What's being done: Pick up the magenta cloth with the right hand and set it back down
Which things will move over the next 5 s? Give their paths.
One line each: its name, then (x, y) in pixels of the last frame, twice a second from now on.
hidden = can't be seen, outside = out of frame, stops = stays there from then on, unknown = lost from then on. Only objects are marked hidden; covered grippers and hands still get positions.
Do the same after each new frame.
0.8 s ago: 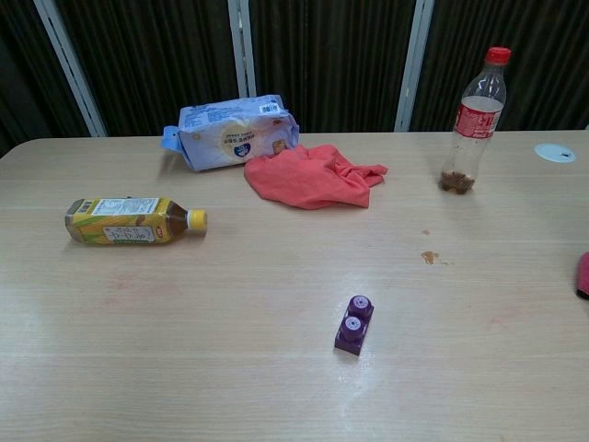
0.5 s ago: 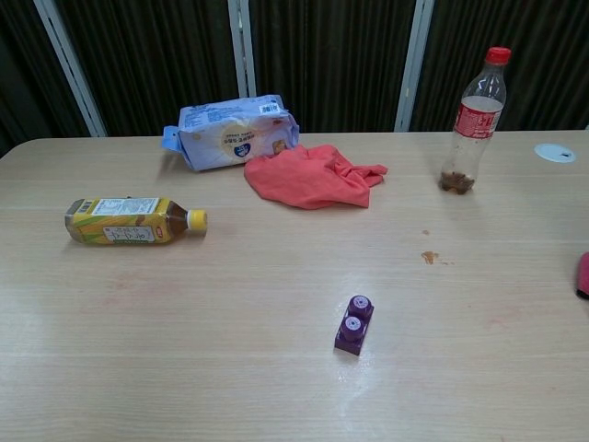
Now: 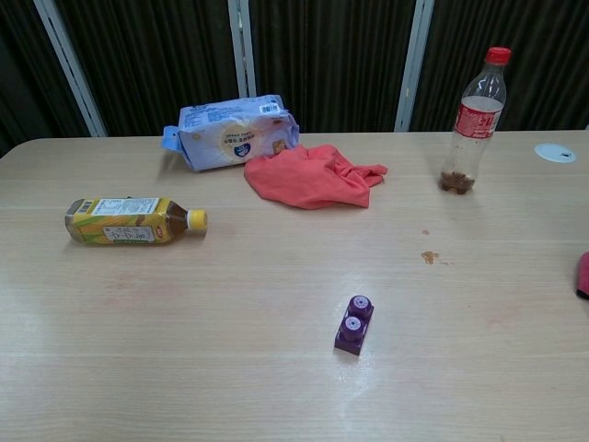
magenta cloth with black trim: (585, 275) (585, 275) (585, 275) (585, 276) (579, 279) (537, 281) (454, 281) (418, 268) (450, 255) (488, 236) (461, 240)
robot's right hand: outside outside outside outside outside (545, 256) (439, 261) (401, 235) (457, 225) (537, 181) (476, 218)

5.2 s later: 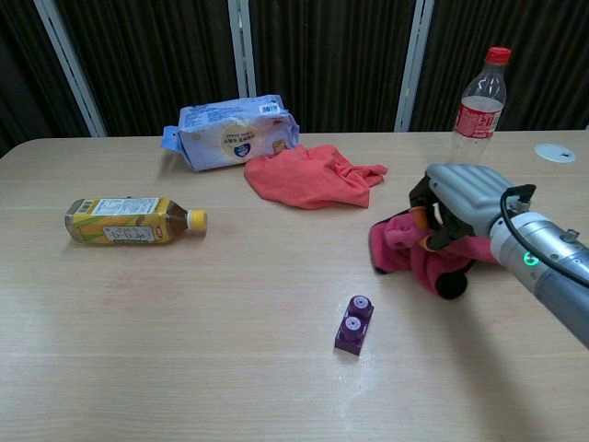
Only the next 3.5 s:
magenta cloth with black trim: (434, 249) (396, 247) (509, 183) (551, 184) (546, 237) (563, 282) (560, 286) (560, 286)
robot's right hand: (430, 230) (430, 199) (549, 112) outside outside outside outside outside

